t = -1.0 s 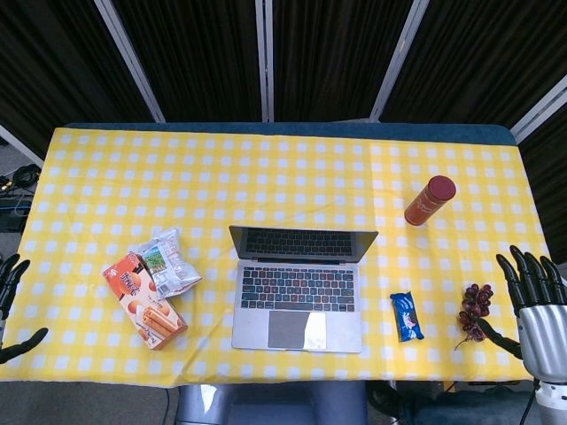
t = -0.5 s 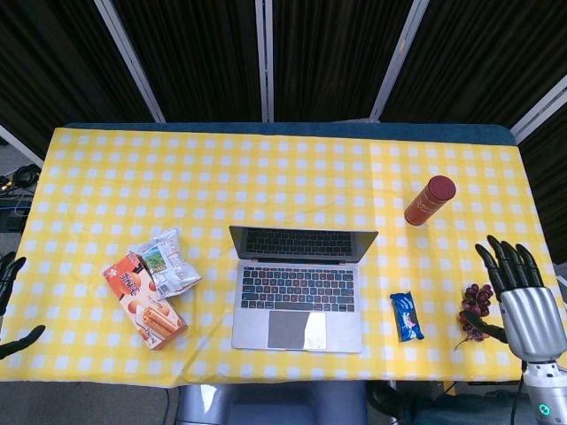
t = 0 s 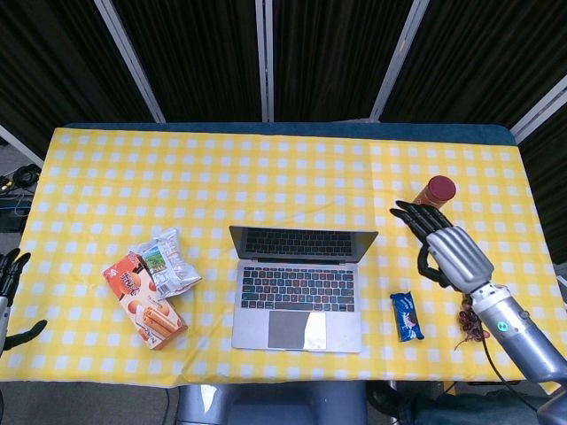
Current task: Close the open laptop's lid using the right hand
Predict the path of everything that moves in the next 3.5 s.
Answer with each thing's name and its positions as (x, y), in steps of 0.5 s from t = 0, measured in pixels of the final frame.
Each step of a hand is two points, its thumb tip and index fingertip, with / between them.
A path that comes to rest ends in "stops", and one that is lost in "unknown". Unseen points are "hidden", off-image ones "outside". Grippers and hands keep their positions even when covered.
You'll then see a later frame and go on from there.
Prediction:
silver laptop: (299, 287) (299, 287) (299, 290) (298, 299) (297, 305) stops
right robot hand: (424, 248)/(391, 211) (378, 238)/(346, 209) (359, 246)/(326, 222) (350, 275)/(317, 254) (344, 315)/(312, 300) (345, 336)/(320, 330) (354, 334)/(329, 323) (362, 322)/(330, 300)

